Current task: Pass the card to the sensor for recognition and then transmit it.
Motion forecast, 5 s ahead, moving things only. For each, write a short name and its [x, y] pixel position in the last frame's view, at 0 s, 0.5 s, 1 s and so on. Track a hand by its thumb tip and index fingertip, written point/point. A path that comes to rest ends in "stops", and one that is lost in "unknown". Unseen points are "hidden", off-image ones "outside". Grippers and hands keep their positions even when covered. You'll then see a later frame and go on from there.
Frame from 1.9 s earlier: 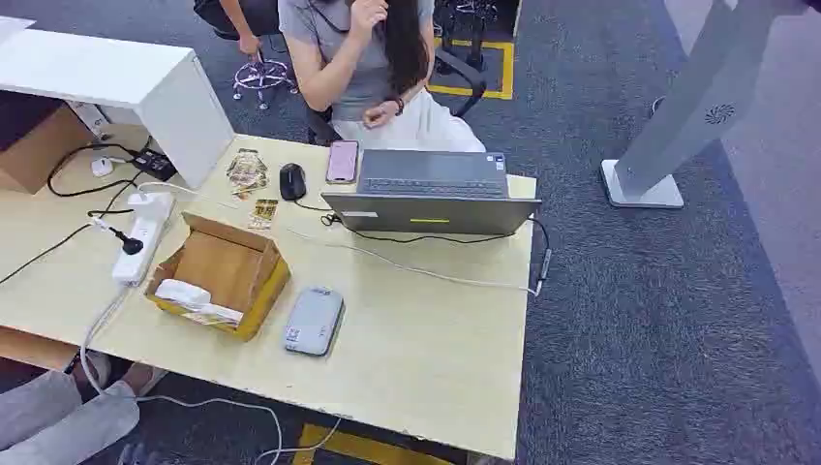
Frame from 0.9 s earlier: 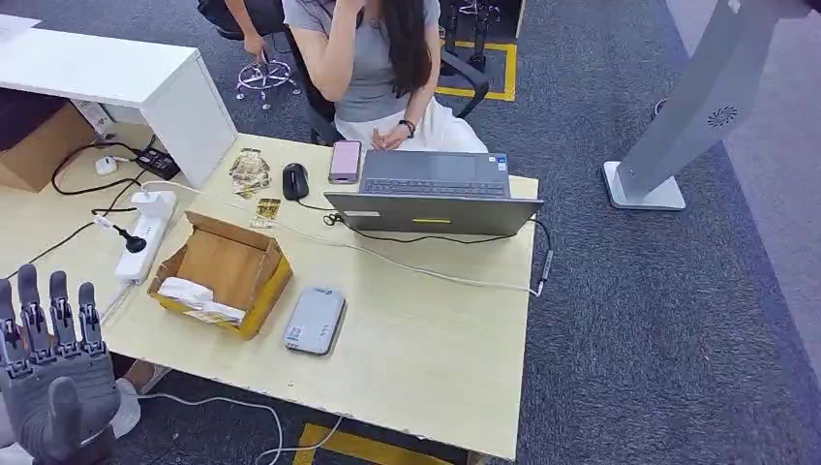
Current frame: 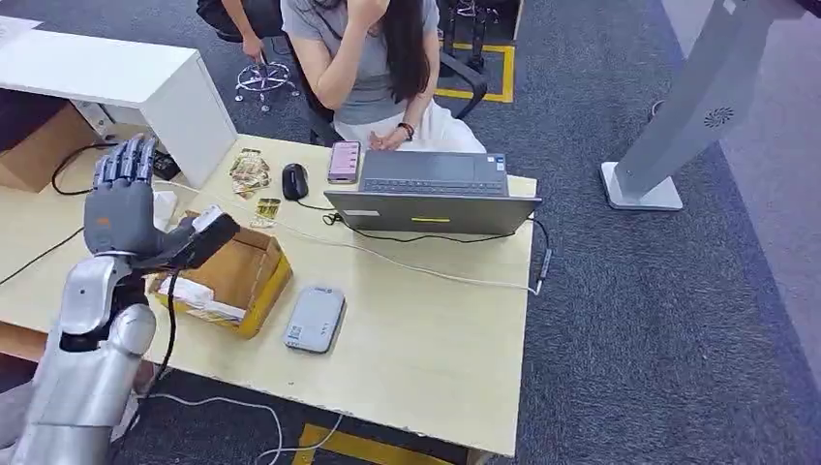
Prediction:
gold patterned card: [264, 213] [264, 213] [263, 213] [248, 201] [226, 200] [203, 203] [181, 206] [183, 208] [200, 214] [268, 241] [275, 250]
robot hand: [190, 221]/[151, 139] [192, 217]/[163, 138] [193, 220]/[168, 142] [190, 225]/[167, 148] [185, 222]/[170, 163] [180, 216]/[175, 180] [176, 211]/[180, 197] [176, 211]/[173, 194] [193, 217]/[191, 200] [262, 243]/[264, 227] [270, 252]/[273, 237]
human hand on the left: [381, 6]/[387, 0] [378, 10]/[381, 2] [297, 161]/[285, 170] [254, 194]/[244, 200] [230, 192]/[222, 198] [206, 191]/[200, 200] [182, 190]/[178, 202] [260, 179]/[253, 186] [257, 186]/[249, 197] [268, 194]/[263, 206] [263, 189]/[255, 199]

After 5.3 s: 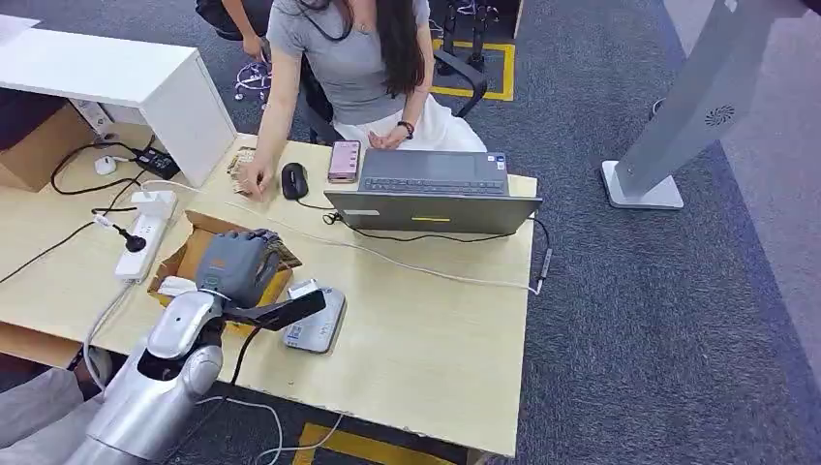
gold patterned card: [280, 256] [288, 275] [298, 297] [299, 300] [300, 302] [213, 180] [160, 139] [180, 148] [257, 188] stops
robot hand: [275, 257]/[278, 243] [283, 277]/[288, 262] [294, 301]/[299, 285] [296, 304]/[301, 288] [298, 306]/[303, 289] [206, 183]/[209, 165] [154, 145]/[154, 126] [172, 162]/[171, 128] [243, 243]/[237, 158] [260, 329]/[264, 248] [241, 335]/[246, 256]
human hand on the left: [260, 186]/[250, 195] [260, 182]/[251, 190] [263, 179]/[257, 188] [265, 178]/[259, 188] [266, 177]/[260, 186] [241, 163]/[243, 179] [160, 120]/[171, 157] [187, 142]/[182, 159] [251, 175]/[237, 180] [254, 176]/[242, 181] [280, 166]/[278, 170]

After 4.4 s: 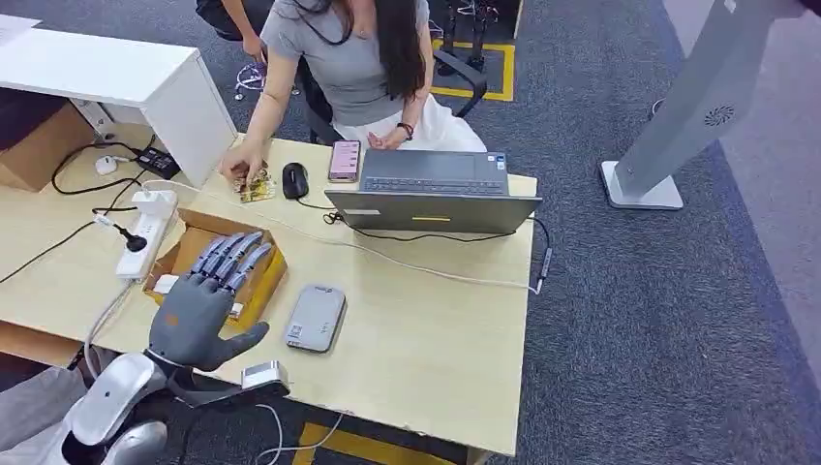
robot hand: [264, 328]/[268, 247] [245, 334]/[249, 254] [225, 339]/[231, 262] [209, 343]/[215, 267] [209, 334]/[211, 259] [209, 326]/[207, 251] [209, 320]/[204, 245] [210, 320]/[205, 245] [210, 320]/[206, 245] [210, 320]/[208, 246] [212, 322]/[213, 261]
human hand on the left: [249, 179]/[235, 184] [275, 168]/[270, 173] [301, 157]/[306, 162] [322, 148]/[335, 151] [325, 146]/[339, 141] [327, 143]/[342, 131] [328, 142]/[344, 126] [325, 143]/[339, 137] [323, 145]/[333, 148] stops

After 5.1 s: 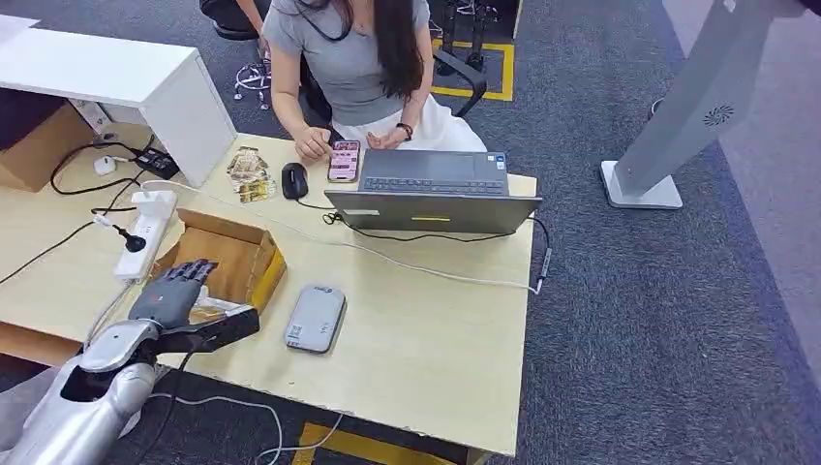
gold patterned card: [203, 312] [203, 311] [205, 307] [208, 299] [212, 294] [230, 211] [225, 163] [216, 134] [231, 153] [250, 175] [251, 176]
robot hand: [213, 322]/[214, 265] [208, 319]/[213, 273] [205, 314]/[211, 280] [203, 306]/[207, 285] [205, 299]/[209, 277] [218, 215]/[221, 192] [213, 170]/[215, 147] [208, 142]/[210, 120] [220, 171]/[218, 122] [212, 236]/[182, 152] [181, 285]/[124, 199]
human hand on the left: [322, 146]/[331, 152] [322, 149]/[333, 153] [323, 149]/[335, 153] [326, 145]/[340, 150] [326, 145]/[336, 152] [300, 148]/[312, 156] [233, 153]/[236, 180] [227, 134]/[223, 157] [234, 149]/[226, 163] [247, 161]/[233, 168] [257, 153]/[239, 164]

